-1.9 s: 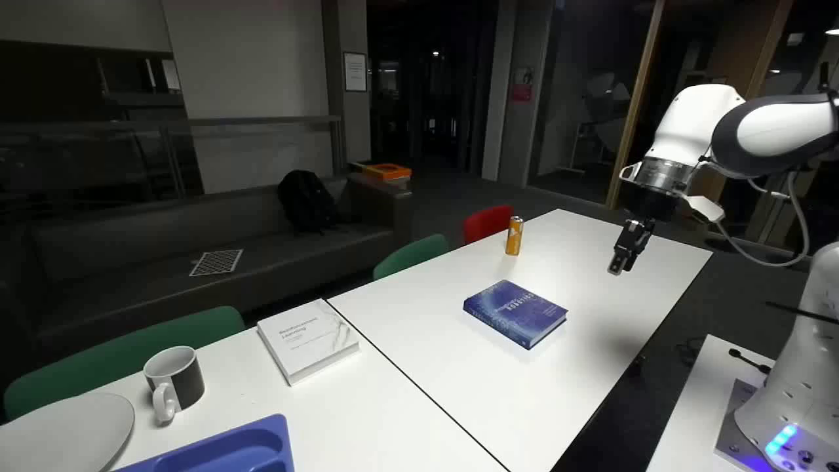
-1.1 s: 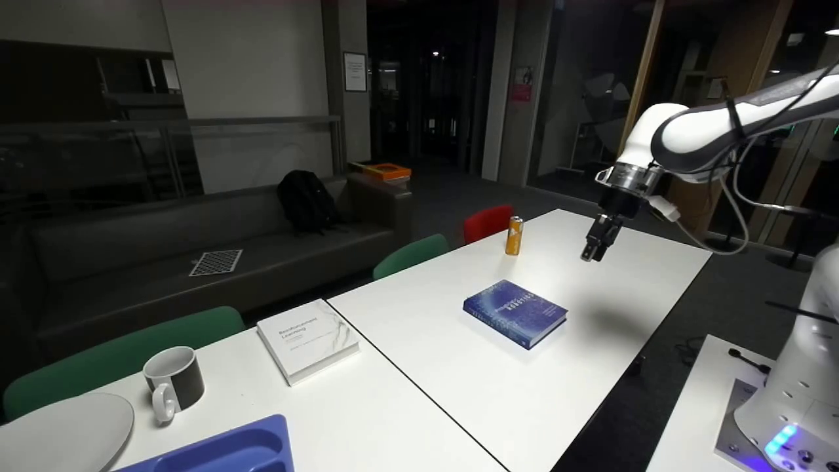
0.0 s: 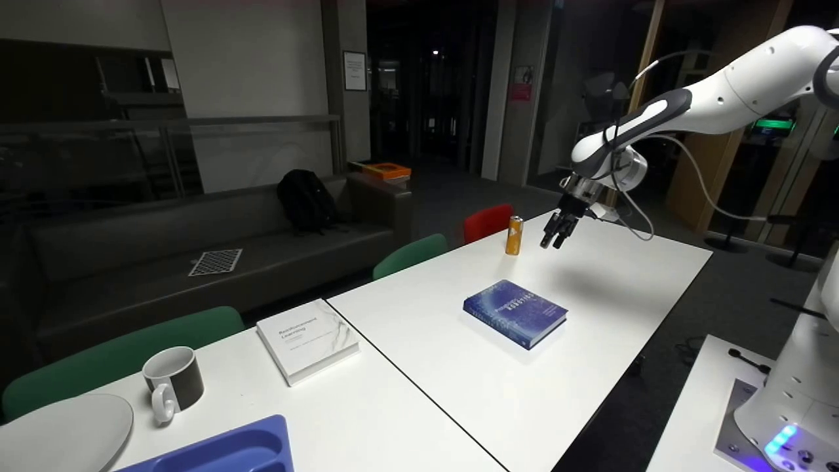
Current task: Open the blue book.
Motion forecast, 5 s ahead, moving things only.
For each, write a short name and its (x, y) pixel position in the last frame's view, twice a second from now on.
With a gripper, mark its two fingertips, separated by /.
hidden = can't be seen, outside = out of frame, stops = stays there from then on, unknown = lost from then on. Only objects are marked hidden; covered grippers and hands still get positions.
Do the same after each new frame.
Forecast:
gripper: (556, 248)/(544, 248) (553, 250)/(541, 250) (556, 256)/(541, 255) (553, 264)/(538, 260) (551, 266)/(537, 263) (551, 286)/(537, 284) (546, 290)/(533, 288) (541, 292)/(528, 289) stops

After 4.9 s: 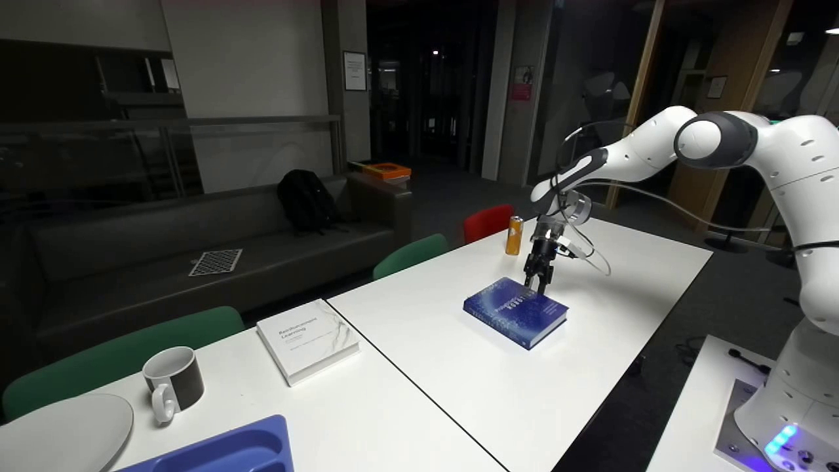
blue book: (515, 312) (515, 311) (516, 309) (516, 304) (515, 299) (513, 297) (510, 296) (508, 298) (505, 307) (500, 315) (496, 324)
gripper: (541, 296)/(529, 290) (540, 295)/(527, 288) (534, 291)/(521, 283) (527, 283)/(512, 275) (521, 271)/(504, 263) (515, 274)/(495, 264) (508, 275)/(487, 265) (504, 276)/(482, 267) (500, 295)/(477, 288) (500, 300)/(476, 295) (498, 304)/(473, 300)

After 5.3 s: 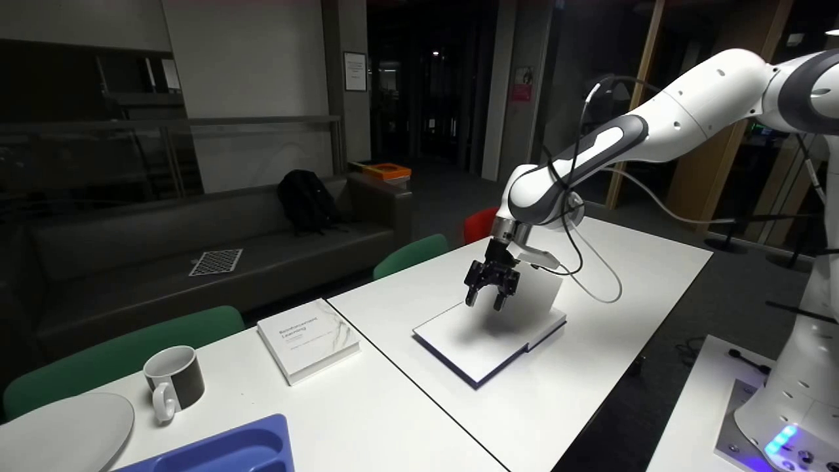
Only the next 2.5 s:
gripper: (496, 309)/(470, 305) (495, 310)/(469, 307) (495, 310)/(469, 307) (496, 311)/(470, 309) (506, 310)/(485, 317) (511, 308)/(494, 319)

